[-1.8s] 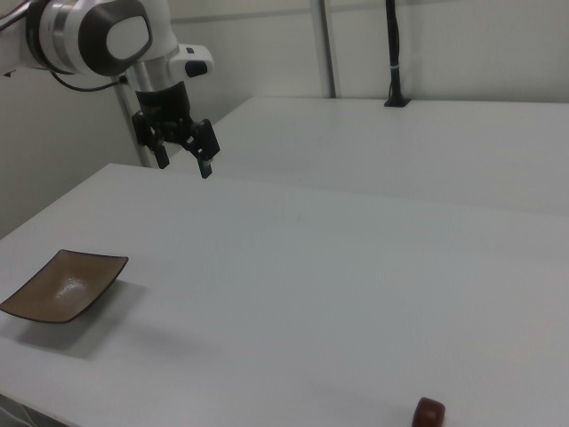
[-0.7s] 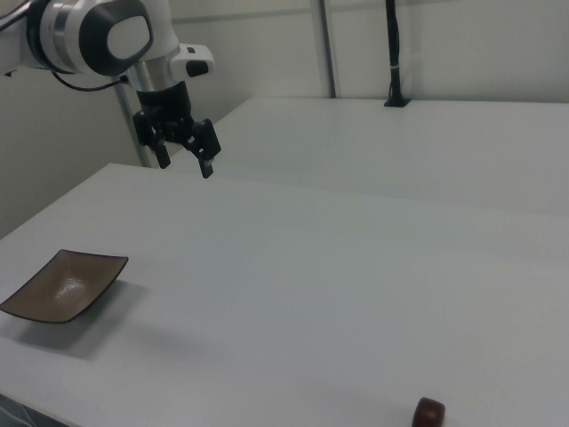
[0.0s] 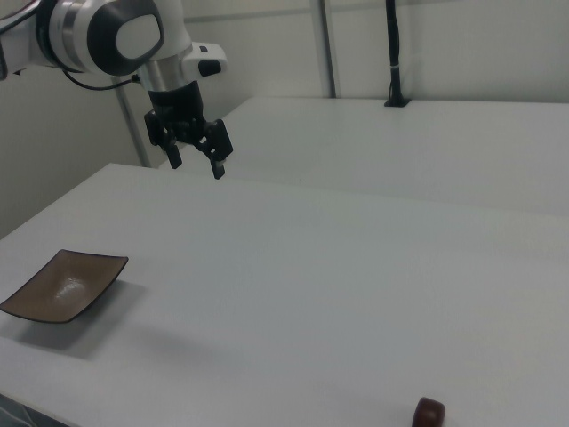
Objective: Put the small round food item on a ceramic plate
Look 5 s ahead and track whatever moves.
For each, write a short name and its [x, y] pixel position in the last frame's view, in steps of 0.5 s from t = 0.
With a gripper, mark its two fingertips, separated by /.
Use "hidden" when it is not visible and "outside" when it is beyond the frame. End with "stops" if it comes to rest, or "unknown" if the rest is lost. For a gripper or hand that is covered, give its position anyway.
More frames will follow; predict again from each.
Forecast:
small round reddish-brown food item: [429, 415] [429, 415] [429, 415] [429, 415] [429, 415] [429, 415] [429, 415] [422, 402] [408, 375] [394, 347] [316, 290]
gripper: [219, 176]/[180, 167] [256, 185]/[216, 176] [321, 210]/[270, 205] [401, 276]/[343, 268] [441, 349]/[380, 335] [456, 395]/[397, 379] [463, 419]/[406, 403] [460, 425]/[406, 410] [440, 424]/[427, 420] [414, 362]/[401, 360] [319, 247]/[304, 247]

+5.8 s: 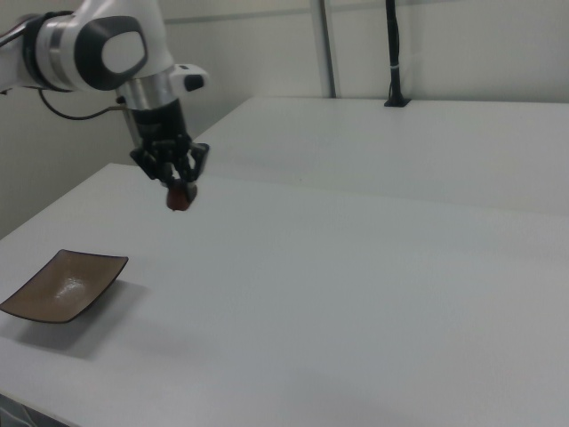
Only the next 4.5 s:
small round reddish-brown food item: [180, 196] [137, 213] [93, 229] [57, 246] [62, 262] [67, 278] [71, 291] stops
gripper: [191, 199]/[178, 198] [120, 200]/[107, 200] [73, 220]/[61, 220] [65, 250]/[53, 249] [74, 280]/[62, 278] [80, 290]/[66, 289] [86, 283]/[54, 279] [96, 241]/[66, 235] [128, 196]/[102, 188] [167, 187]/[145, 174]

